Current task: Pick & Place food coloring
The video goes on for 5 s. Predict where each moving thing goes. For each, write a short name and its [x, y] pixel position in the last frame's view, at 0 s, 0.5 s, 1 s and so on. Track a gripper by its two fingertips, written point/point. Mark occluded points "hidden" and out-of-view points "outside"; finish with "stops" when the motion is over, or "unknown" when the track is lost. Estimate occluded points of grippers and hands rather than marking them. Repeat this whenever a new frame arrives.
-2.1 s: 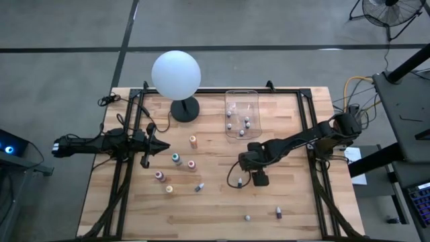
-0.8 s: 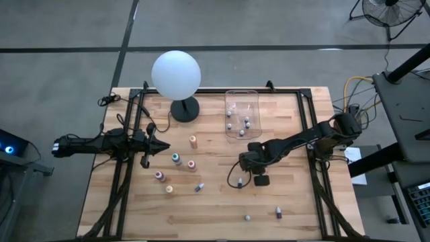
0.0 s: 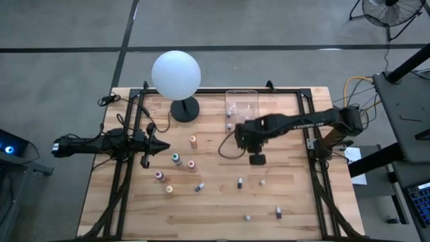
robot's right gripper: [248, 149]/[248, 147] [247, 126]/[247, 124] [251, 112]/[251, 110] [251, 107]/[251, 105] [245, 110]/[246, 108] [244, 114]/[244, 112] [244, 115]/[245, 111] [245, 113]/[247, 108] [250, 118]/[252, 108] [263, 133]/[266, 121] [270, 155]/[270, 142]

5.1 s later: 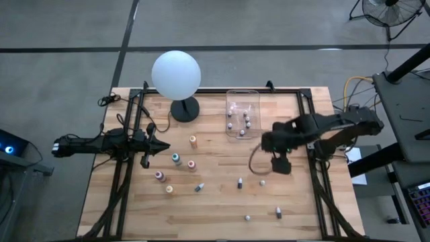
robot's right gripper: [272, 161]/[272, 148] [278, 183]/[276, 169] [271, 190]/[268, 177] [268, 185]/[267, 173] [265, 188]/[264, 176] [263, 189]/[262, 178] [262, 187]/[261, 180] [263, 184]/[262, 182] [262, 179]/[262, 177] [263, 169]/[262, 166] [257, 148]/[257, 146]

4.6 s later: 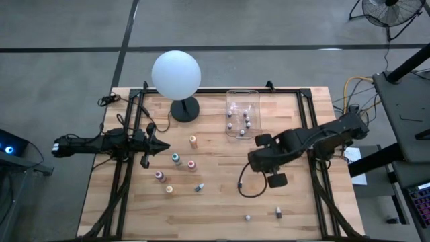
robot's right gripper: [263, 166]/[262, 164] [257, 141]/[256, 139] [253, 118]/[253, 116] [250, 106]/[250, 104] [245, 104]/[246, 103] [242, 104]/[242, 103] [245, 109]/[245, 107] [245, 110]/[245, 107] [243, 107]/[245, 101] [242, 102]/[246, 96] [246, 114]/[249, 109]

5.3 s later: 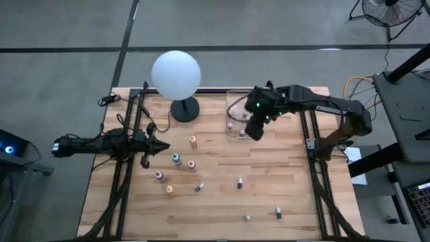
robot's right gripper: [248, 125]/[251, 119] [249, 146]/[252, 140] [254, 163]/[259, 160] [245, 169]/[254, 167] [240, 175]/[248, 175] [235, 177]/[244, 177] [235, 180]/[244, 180] [234, 181]/[242, 181] [235, 181]/[243, 182] [238, 182]/[241, 182] [236, 181]/[238, 181]

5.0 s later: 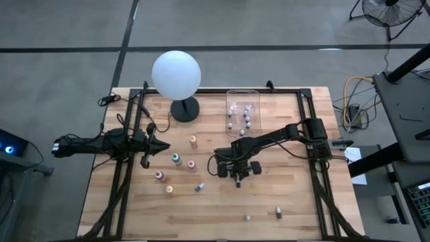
dark food coloring bottle with white cap: [238, 183] [238, 178] hidden hidden hidden hidden [232, 110] [231, 113] [231, 116] [230, 118] [230, 120]
robot's right gripper: [236, 181]/[238, 181] [236, 178]/[237, 177] [236, 165]/[237, 164] [239, 148]/[239, 147] [237, 123]/[238, 122] [232, 109]/[233, 108] [232, 107]/[232, 106] [231, 112]/[231, 110] [230, 115]/[230, 114] [229, 118]/[229, 117] [228, 119]/[228, 118]

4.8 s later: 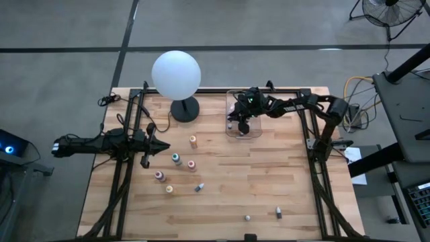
robot's right gripper: [228, 119]/[228, 117] [228, 119]/[228, 118] [228, 119]/[228, 118] [228, 120]/[228, 119] [228, 121]/[228, 119] [228, 122]/[228, 118] [231, 118]/[231, 113] [233, 118]/[234, 111] [234, 157]/[230, 149] [231, 175]/[226, 169] [220, 175]/[216, 170]

